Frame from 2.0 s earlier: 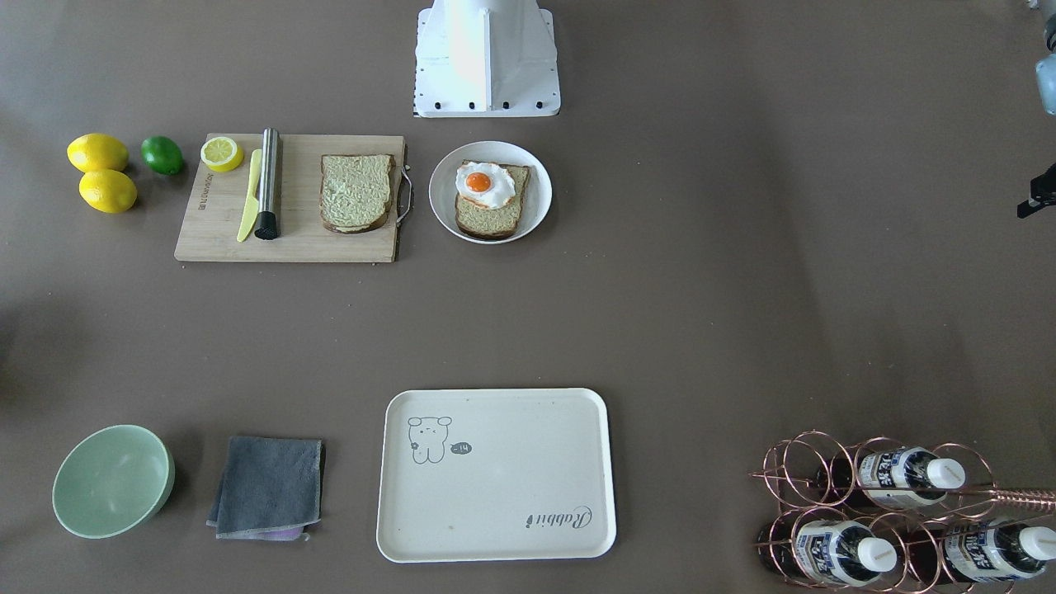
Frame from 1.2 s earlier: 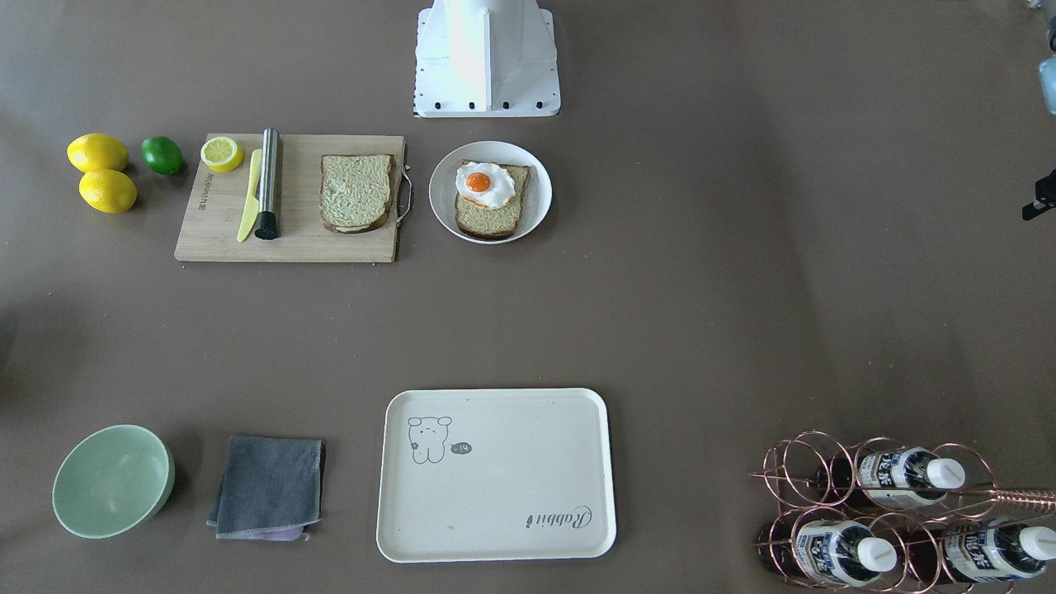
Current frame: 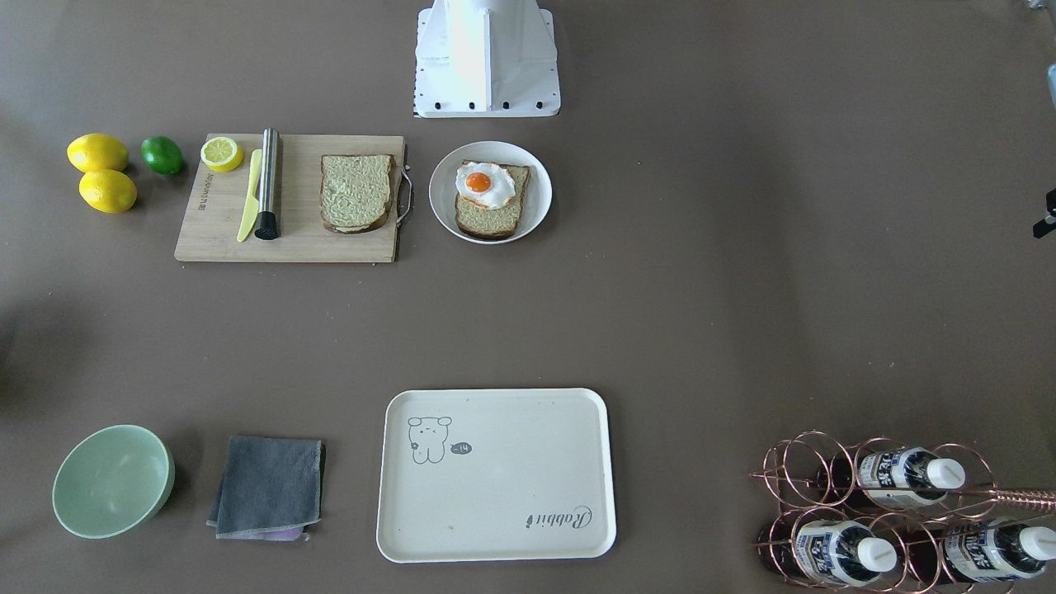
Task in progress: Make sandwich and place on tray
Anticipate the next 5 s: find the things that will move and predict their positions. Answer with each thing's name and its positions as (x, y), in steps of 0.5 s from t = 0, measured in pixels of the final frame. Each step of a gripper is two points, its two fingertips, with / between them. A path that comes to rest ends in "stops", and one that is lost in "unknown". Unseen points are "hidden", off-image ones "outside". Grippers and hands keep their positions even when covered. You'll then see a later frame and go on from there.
robot's left gripper: outside/(1034, 232) outside/(1021, 240) (933, 284)/(870, 254) (744, 267)/(686, 246) (659, 246)/(603, 225) (637, 240)/(582, 219) stops
robot's right gripper: outside outside outside (152, 223)/(86, 224) (255, 192)/(200, 196) (316, 167)/(265, 174) (338, 151)/(296, 159) (347, 159)/(312, 165) (340, 178)/(304, 183) stops

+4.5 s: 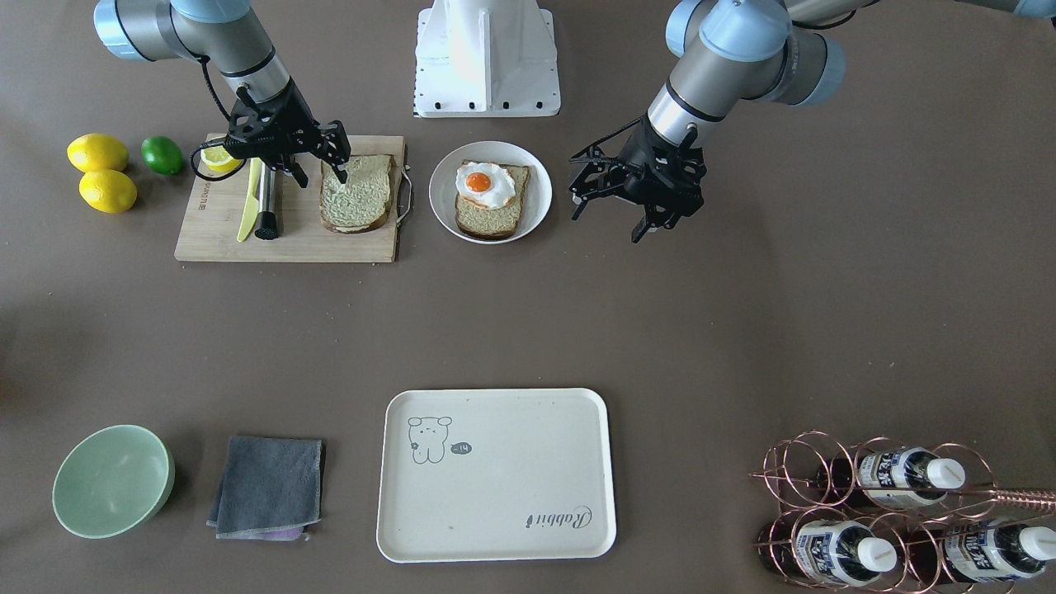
plain bread slice: (356, 193) (356, 192) (355, 190) (359, 181) (368, 165) (402, 165) (449, 173) (487, 181) (491, 184) (494, 188) (497, 191)
robot's right gripper: (346, 182)/(310, 186) (348, 179)/(312, 184) (349, 178)/(322, 181) (344, 173)/(338, 174) (351, 154)/(344, 155) (402, 144)/(396, 145) (455, 158)/(450, 159) (478, 167)/(473, 167) (483, 169)/(478, 169) (479, 169)/(474, 169) (482, 169)/(438, 169)

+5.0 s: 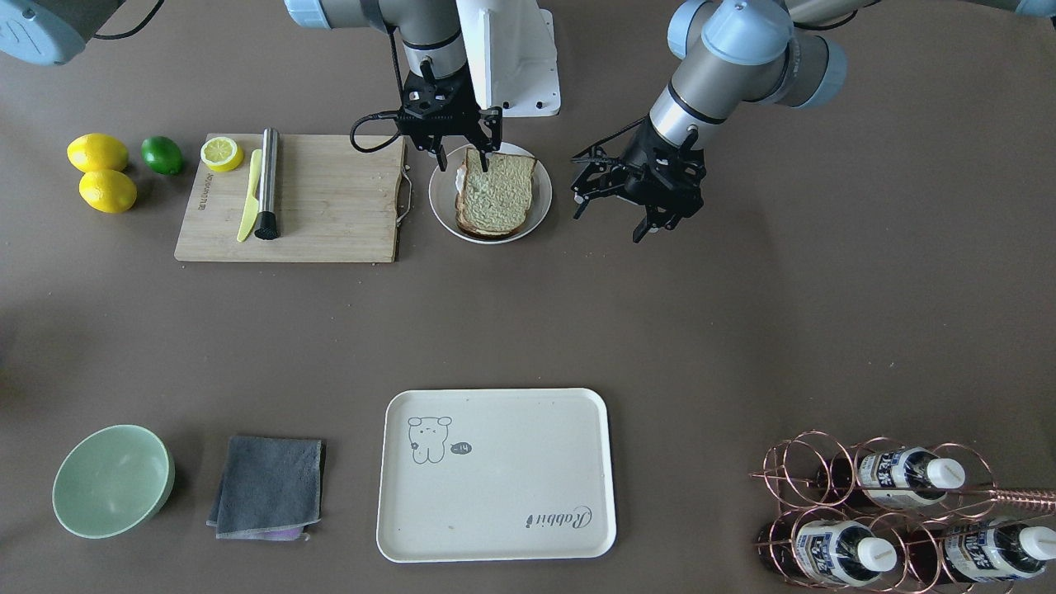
plain bread slice: (497, 191) (497, 191) (497, 191) (497, 191) (497, 191) (497, 191) (497, 191) (497, 191) (495, 191) (491, 209) (488, 238)
round white plate: (490, 191) (490, 191) (490, 191) (490, 191) (490, 191) (490, 191) (490, 191) (490, 191) (489, 191) (486, 209) (483, 238)
egg-topped bread slice: (492, 200) (492, 200) (492, 200) (492, 200) (492, 200) (492, 200) (492, 200) (492, 200) (491, 200) (488, 218) (485, 246)
fried egg: (485, 185) (485, 185) (485, 185) (485, 185) (485, 185) (485, 185) (485, 185) (485, 185) (483, 185) (480, 202) (477, 229)
robot's left gripper: (633, 237)/(579, 214) (628, 232)/(574, 211) (611, 218)/(559, 203) (592, 201)/(543, 193) (580, 189)/(533, 182) (580, 193)/(534, 184) (574, 197)/(545, 192) (568, 195)/(540, 189) (552, 192)/(543, 190) (548, 196)/(546, 196) (552, 222)/(551, 222)
robot's right gripper: (485, 168)/(443, 168) (397, 200)/(338, 199) (218, 242)/(147, 245) (74, 242)/outside (39, 240)/outside (27, 237)/outside (25, 237)/outside (24, 236)/outside (19, 233)/outside outside outside

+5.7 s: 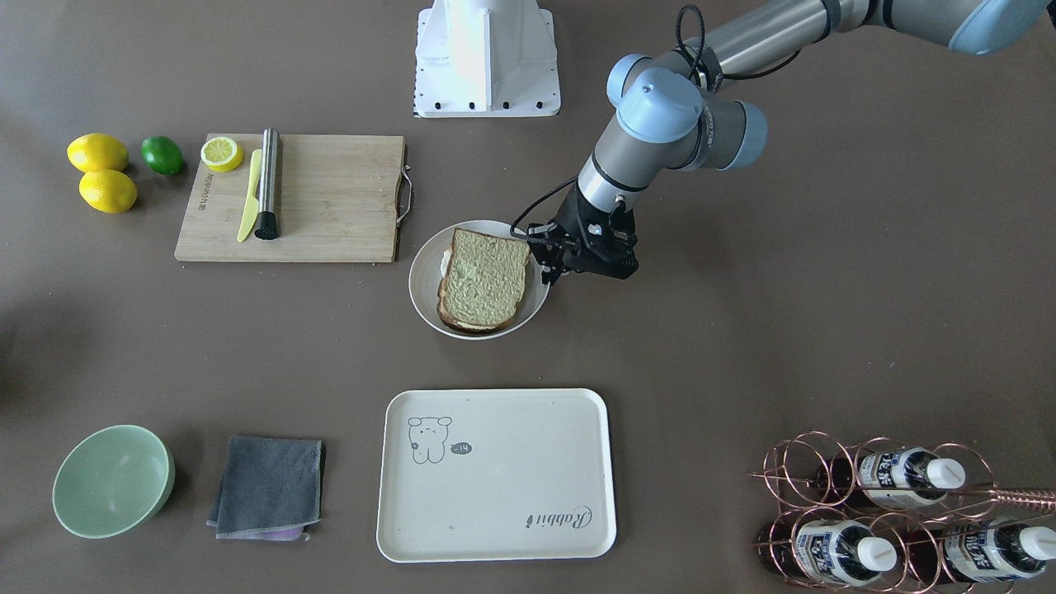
plain bread slice: (483, 279) (485, 399) (484, 465) stops
round white plate: (478, 279) (482, 396) (481, 460) stops
egg-topped bread slice: (480, 287) (481, 403) (480, 466) stops
fried egg: (474, 269) hidden hidden (467, 441) stops
robot's left gripper: (559, 347)/(558, 347) (572, 437)/(570, 437) (554, 453)/(552, 453) (577, 457)/(536, 449) (662, 393)/(600, 375) (831, 296)/(771, 272) (1037, 266)/(973, 238) outside outside outside outside

